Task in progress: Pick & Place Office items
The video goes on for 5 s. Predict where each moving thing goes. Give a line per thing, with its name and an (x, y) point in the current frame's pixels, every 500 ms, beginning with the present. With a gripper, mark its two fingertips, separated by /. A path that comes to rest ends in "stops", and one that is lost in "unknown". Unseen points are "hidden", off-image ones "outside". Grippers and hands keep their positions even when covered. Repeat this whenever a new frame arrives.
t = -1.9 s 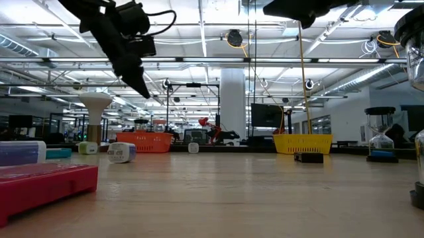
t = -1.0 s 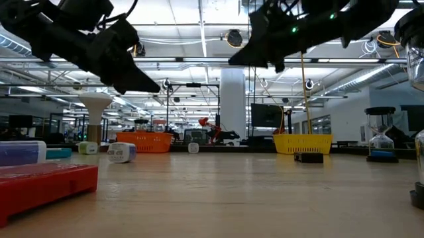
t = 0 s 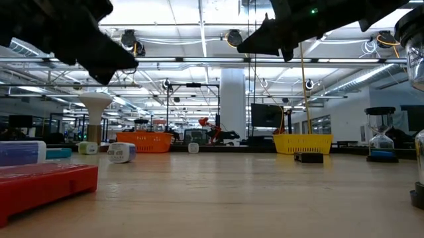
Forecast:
robot's left gripper: (136, 62)/(132, 57) (143, 49)/(139, 44) (144, 51)/(144, 50) (90, 56)/(89, 55) (26, 78)/(22, 76) (10, 93)/outside outside (31, 117)/(23, 107) (24, 151)/(8, 157) (38, 150)/(21, 155) (38, 154)/(25, 158)

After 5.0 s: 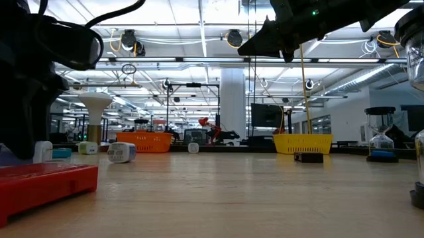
purple and white charger: (24, 154) (139, 96) (233, 114) (265, 137) (258, 145) (252, 152) stops
robot's left gripper: (38, 154)/(25, 158) (130, 94)/(126, 90) (253, 101)/(256, 99) (267, 135)/(272, 134) (255, 152)/(260, 152) (216, 116)/(215, 118) (141, 85)/(137, 82) (129, 85)/(126, 83) (127, 76)/(126, 75) (114, 78)/(114, 78) (114, 77)/(114, 77)
robot's right gripper: (239, 52)/(239, 52) (239, 52)/(239, 52) (239, 52)/(239, 52) (239, 52)/(239, 52) (239, 52)/(239, 52) (239, 52)/(239, 52) (239, 52)/(239, 52) (239, 51)/(239, 52) (239, 52)/(239, 52) (236, 41)/(236, 41) (249, 84)/(249, 85)

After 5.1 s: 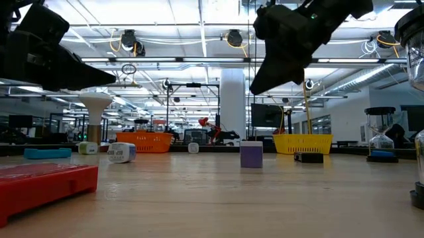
purple and white charger: (251, 154) (251, 154) (251, 154) (251, 146) (269, 122) (338, 147) (337, 151) (337, 155) (370, 128) hidden hidden
robot's right gripper: (252, 90)/(253, 92) (256, 116)/(260, 120) (246, 135)/(253, 136) (242, 160)/(246, 159) (251, 112)/(253, 116) (330, 149)/(331, 149) (334, 160)/(336, 159) (339, 152)/(339, 153) (402, 102)/(398, 108) outside outside

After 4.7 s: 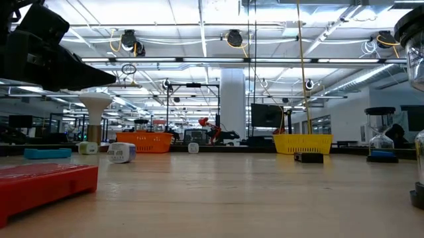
robot's right gripper: outside outside outside outside outside (351, 42)/(351, 42) (289, 24)/(289, 24) (275, 24)/(275, 24) (286, 42)/(286, 42) (366, 78)/(365, 82) (331, 105)/(339, 109)

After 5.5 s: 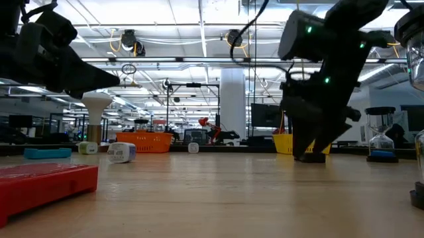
small black rectangular device: (311, 157) (306, 157) (300, 157) (298, 157) (297, 157) (296, 157) (296, 157) (299, 139) (303, 121) (297, 87) (286, 82)
robot's left gripper: (119, 80)/(118, 79) (118, 84)/(117, 83) (118, 86)/(117, 85) (118, 86)/(117, 85) (123, 93)/(123, 92) stops
robot's right gripper: (297, 155)/(316, 152) (297, 162)/(304, 160) (292, 161)/(295, 156) (298, 164)/(303, 161) (295, 162)/(299, 161) (293, 162)/(297, 161) (294, 163)/(298, 161) (300, 163)/(301, 161) (298, 126)/(302, 127) (293, 89)/(300, 92) (277, 74)/(285, 77)

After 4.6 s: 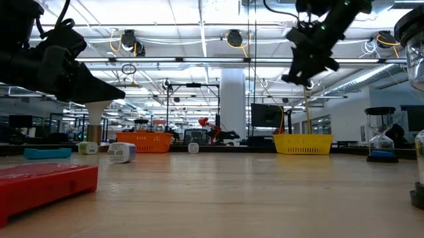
small black rectangular device: (296, 80) (284, 83) (295, 119) (294, 136) (296, 146) stops
robot's left gripper: (125, 94)/(124, 94) (125, 94)/(124, 94) (125, 94)/(124, 94) (125, 94)/(124, 94) (125, 94)/(124, 94) (125, 94)/(124, 94) (125, 94)/(124, 94) (125, 94)/(124, 94) (126, 89)/(126, 88) (142, 87)/(142, 86) (146, 91)/(147, 91)
robot's right gripper: (289, 81)/(296, 85) (277, 82)/(285, 85) (289, 121)/(298, 121) (288, 140)/(297, 140) (287, 141)/(296, 141) (289, 145)/(300, 145) (282, 110)/(294, 112) (278, 100)/(280, 101) (274, 87)/(274, 87) stops

